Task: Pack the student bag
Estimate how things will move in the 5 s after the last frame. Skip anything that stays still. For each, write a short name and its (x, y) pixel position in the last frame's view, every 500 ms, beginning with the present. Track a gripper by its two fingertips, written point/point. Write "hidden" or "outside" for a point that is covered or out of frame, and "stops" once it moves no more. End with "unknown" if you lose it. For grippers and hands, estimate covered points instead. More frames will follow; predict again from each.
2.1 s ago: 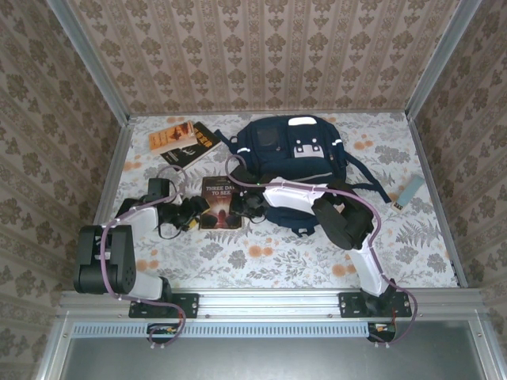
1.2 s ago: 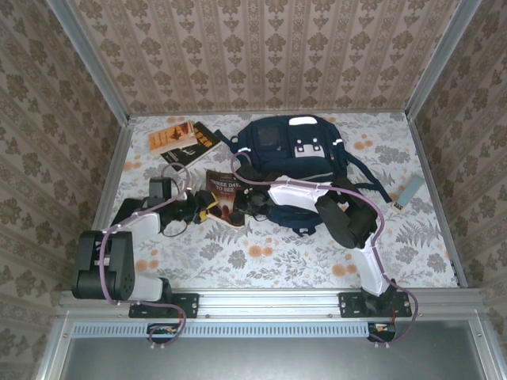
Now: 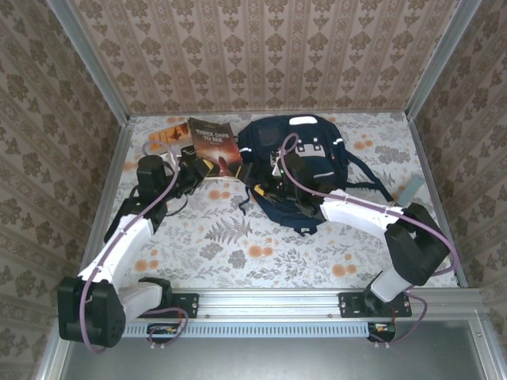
Three Days to See book: (215, 150) (219, 146) (222, 143) (245, 146) (299, 159) (353, 172) (363, 177) (361, 181) (350, 180) (325, 173) (299, 165)
left gripper: (212, 165)/(209, 170) (215, 159)/(212, 166) (218, 154)/(215, 161) (233, 159)/(230, 166) (266, 179)/(262, 184) (299, 199)/(295, 203) (302, 194)/(297, 197) (296, 183)/(293, 186) (293, 174)/(290, 177) (292, 169)/(289, 171) (291, 163)/(288, 165)
right gripper: (242, 171)/(255, 192) (239, 165)/(249, 181) (237, 159)/(243, 171) (255, 162)/(258, 170) (301, 176)/(304, 183) (347, 191)/(351, 196) (357, 197)/(361, 202) (358, 202)/(362, 206) (349, 200)/(353, 205) (328, 189)/(331, 195) (306, 179)/(308, 184)

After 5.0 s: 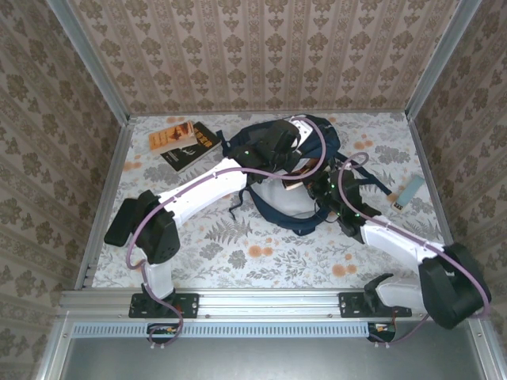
Three Days to See book: (299, 165) hidden (280, 161) hidden hidden hidden hidden hidden hidden hidden hidden
black book with yellow title: (189, 146) (189, 146) (189, 146) (189, 146) (189, 146) (190, 147) (192, 154) (200, 175) (205, 188) (208, 194) (211, 201)
small orange book: (172, 138) (172, 138) (172, 138) (172, 138) (172, 138) (171, 138) (168, 143) (161, 160) (159, 171) stops
left gripper: (291, 163)/(288, 165) (290, 158)/(287, 161) (285, 149)/(282, 152) (270, 143)/(267, 150) (239, 140)/(235, 150) (204, 142)/(202, 149) (206, 152)/(204, 158) (225, 176)/(223, 181) (223, 184)/(222, 189) (208, 185)/(207, 190) (196, 189)/(195, 194)
right gripper: (306, 179)/(308, 184) (291, 172)/(293, 177) (288, 166)/(295, 181) (308, 175)/(316, 189) (317, 183)/(323, 193) (308, 184)/(313, 193) (310, 184)/(314, 193) (308, 184)/(313, 193) (295, 184)/(298, 192) (270, 191)/(273, 199) (244, 202)/(246, 209)

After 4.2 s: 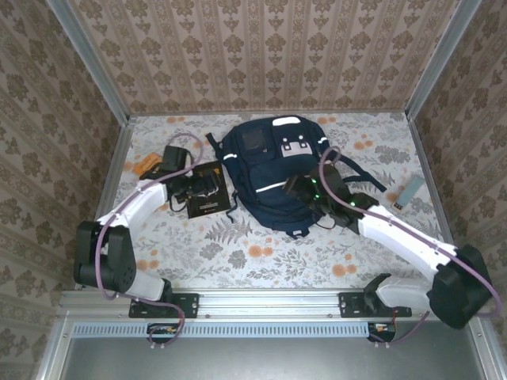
black book with yellow title: (206, 190) (209, 197) (213, 203) (216, 210) (219, 230) (219, 230) (219, 230) (221, 223) (221, 217) stops
left gripper: (215, 182)/(215, 188) (203, 186)/(202, 192) (191, 191)/(190, 196) (179, 195)/(177, 200) (187, 202)/(185, 208) (197, 210)/(189, 226) (200, 213)/(190, 231) (204, 207)/(195, 225) (212, 203)/(204, 222) (211, 206)/(206, 218) (209, 206)/(206, 214)
right gripper: (286, 184)/(289, 192) (260, 196)/(262, 203) (234, 207)/(236, 213) (208, 218)/(209, 224) (219, 226)/(221, 234) (228, 222)/(230, 230) (228, 222)/(230, 230) (230, 218)/(231, 226) (231, 215)/(231, 222) (232, 216)/(233, 223) (235, 213)/(237, 221)

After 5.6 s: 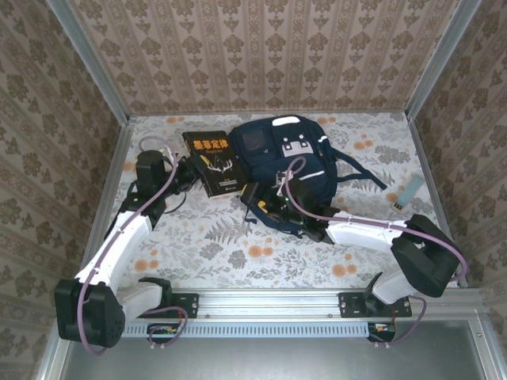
black book with yellow title: (215, 163) (231, 151) (241, 142) (242, 142) (276, 149) (335, 163) (365, 179) (370, 184) (370, 185) (370, 187) (350, 186)
left gripper: (205, 162)/(203, 168) (221, 150)/(219, 157) (230, 144)/(227, 150) (230, 142)/(227, 149) (229, 162)/(219, 184) (273, 185)/(268, 193) (299, 199)/(295, 202) (302, 197)/(298, 200) (301, 191)/(297, 194) (300, 186)/(296, 189) (298, 173)/(294, 176)
right gripper: (245, 192)/(259, 209) (251, 168)/(259, 194) (253, 154)/(259, 179) (257, 158)/(261, 169) (284, 162)/(288, 169) (336, 180)/(339, 185) (359, 193)/(363, 198) (363, 197)/(366, 202) (364, 198)/(367, 203) (364, 200)/(367, 205) (353, 199)/(356, 203)

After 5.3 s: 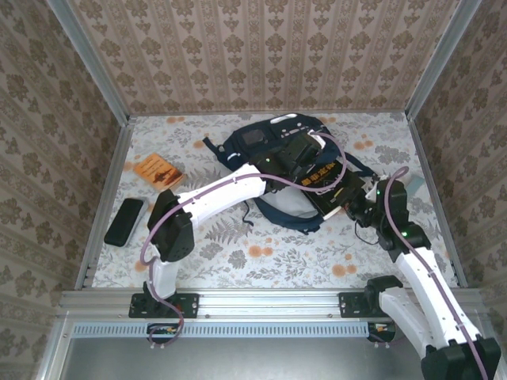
black book with yellow title: (330, 184) (303, 176) (296, 173) (289, 169) (282, 166) hidden hidden hidden hidden hidden hidden
small orange book: (159, 173) (159, 173) (159, 173) (159, 173) (159, 173) (159, 173) (159, 173) (159, 173) (161, 174) (181, 189) (202, 210)
left gripper: (298, 172)/(294, 175) (293, 167)/(289, 170) (290, 164)/(286, 167) (287, 160)/(283, 163) (284, 157)/(280, 160) (282, 162)/(278, 170) (242, 157)/(239, 165) (197, 150)/(196, 156) (188, 151)/(187, 157) (210, 170)/(209, 175) (224, 189)/(222, 194)
right gripper: (339, 195)/(342, 199) (315, 192)/(318, 196) (306, 186)/(312, 195) (297, 179)/(305, 193) (288, 173)/(299, 192) (317, 187)/(324, 199) (318, 191)/(323, 200) (305, 191)/(308, 199) (299, 191)/(302, 199) (294, 190)/(297, 198) (266, 190)/(269, 198)

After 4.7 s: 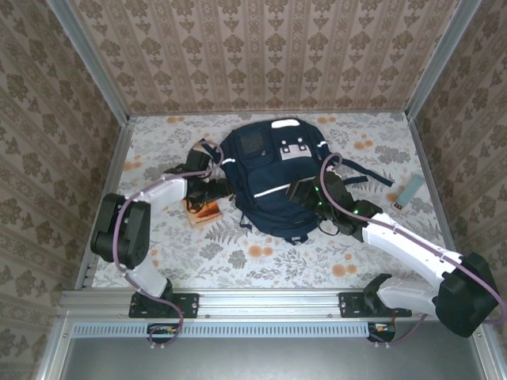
small orange book: (200, 203) (203, 215) (203, 215) (202, 214) (203, 212) (205, 207) (208, 183) (217, 164) (219, 164) (236, 163) (260, 162)
left gripper: (230, 186)/(228, 192) (219, 191)/(219, 196) (191, 205)/(186, 216) (195, 206)/(186, 221) (196, 205)/(189, 219) (193, 201)/(192, 208) (196, 183)/(194, 188) (205, 165)/(203, 172) (208, 165)/(205, 175) (212, 168)/(204, 185) (218, 173)/(204, 193)
right gripper: (289, 190)/(292, 198) (251, 190)/(253, 198) (207, 207)/(208, 214) (208, 210)/(209, 216) (209, 209)/(210, 215) (214, 202)/(217, 211) (226, 177)/(240, 191) (225, 174)/(240, 192) (226, 174)/(236, 190) (241, 172)/(246, 182) (263, 172)/(266, 179)

